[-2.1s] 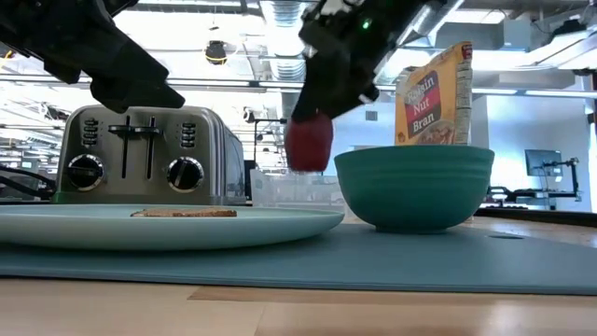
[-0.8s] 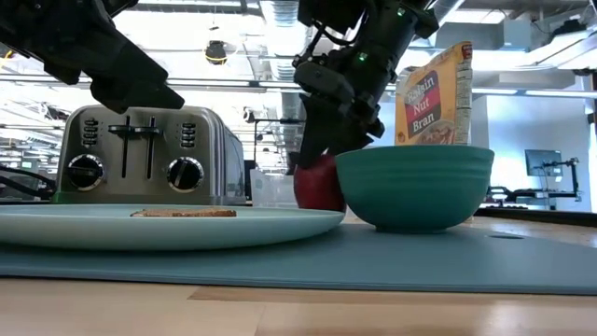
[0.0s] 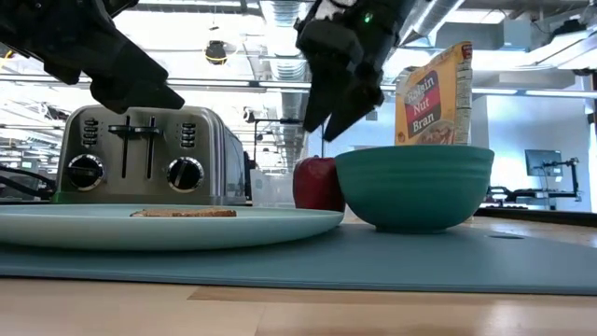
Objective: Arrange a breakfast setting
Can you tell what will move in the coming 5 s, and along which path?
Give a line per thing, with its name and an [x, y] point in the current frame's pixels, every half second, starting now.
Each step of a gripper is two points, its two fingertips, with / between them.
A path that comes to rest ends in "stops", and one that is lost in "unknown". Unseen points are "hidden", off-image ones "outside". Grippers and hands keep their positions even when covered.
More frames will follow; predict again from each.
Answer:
robot's left gripper: [183, 103]/[168, 82] [182, 100]/[162, 74] [181, 67]/[147, 24] [181, 63]/[147, 19] [194, 61]/[167, 23] stops
robot's right gripper: [309, 127]/[328, 139] [363, 41]/[367, 70] [453, 21]/[447, 50] [578, 27]/[573, 44] outside outside outside outside outside outside outside

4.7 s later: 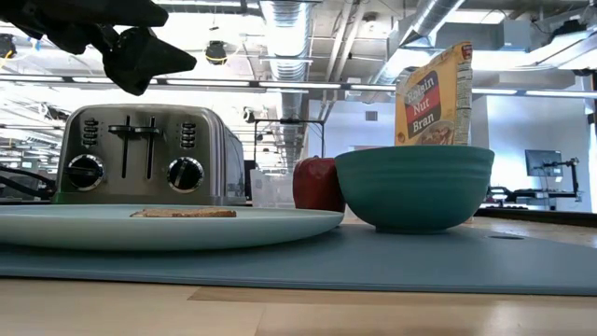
metal spoon with orange handle: hidden hidden hidden hidden hidden hidden hidden hidden hidden [218, 62] [224, 47]
robot's left gripper: [194, 63]/[168, 24] [194, 63]/[168, 24] [195, 63]/[169, 25] [200, 54]/[177, 15] [214, 3]/outside outside outside outside [201, 8]/[200, 7] [183, 59]/[183, 58] [192, 47]/[192, 47]
robot's right gripper: outside outside outside outside outside outside outside outside outside outside [251, 19]/[255, 36]

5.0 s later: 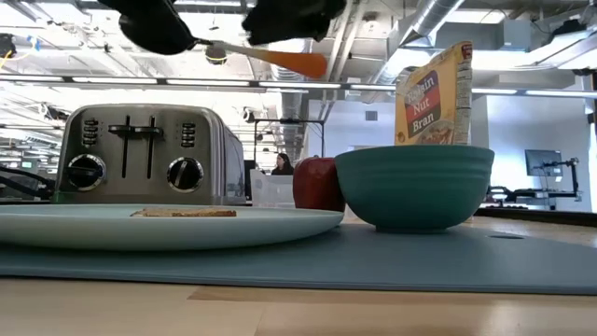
metal spoon with orange handle: [224, 47] [224, 45] [235, 52] [297, 57] [403, 73] [481, 110] [560, 147] [553, 167] [546, 187] [542, 205] [545, 217]
robot's left gripper: [192, 47]/[192, 47] [193, 44]/[192, 44] [194, 45]/[193, 44] [176, 34]/[167, 35] [162, 61]/[151, 56] stops
robot's right gripper: [251, 19]/[255, 36] [260, 50]/[262, 58] [262, 69]/[263, 70] [318, 52]/[319, 53] [454, 71]/[455, 72] [569, 92]/[571, 92] [595, 142]/outside [560, 164]/[562, 164] [569, 193]/[572, 193] [569, 220]/[572, 221] [566, 228]/[573, 229]

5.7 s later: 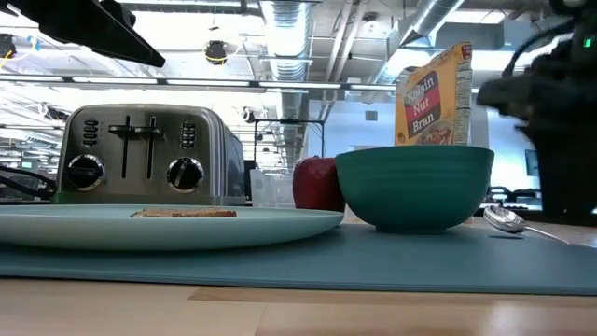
robot's left gripper: [164, 62]/[152, 57] [159, 38]/[133, 27] [188, 24]/[187, 23] [165, 1]/[164, 1] [145, 32]/[145, 32] [142, 50]/[142, 50] [142, 58]/[142, 58] [135, 66]/[135, 66] [137, 69]/[137, 69] stops
robot's right gripper: [550, 215]/[574, 219] [465, 67]/[467, 79] [397, 40]/[397, 41] [433, 11]/[433, 11] [450, 13]/[450, 13] [453, 57]/[453, 57] [466, 59]/[465, 59] [477, 74]/[476, 76] [477, 83]/[474, 87] stops

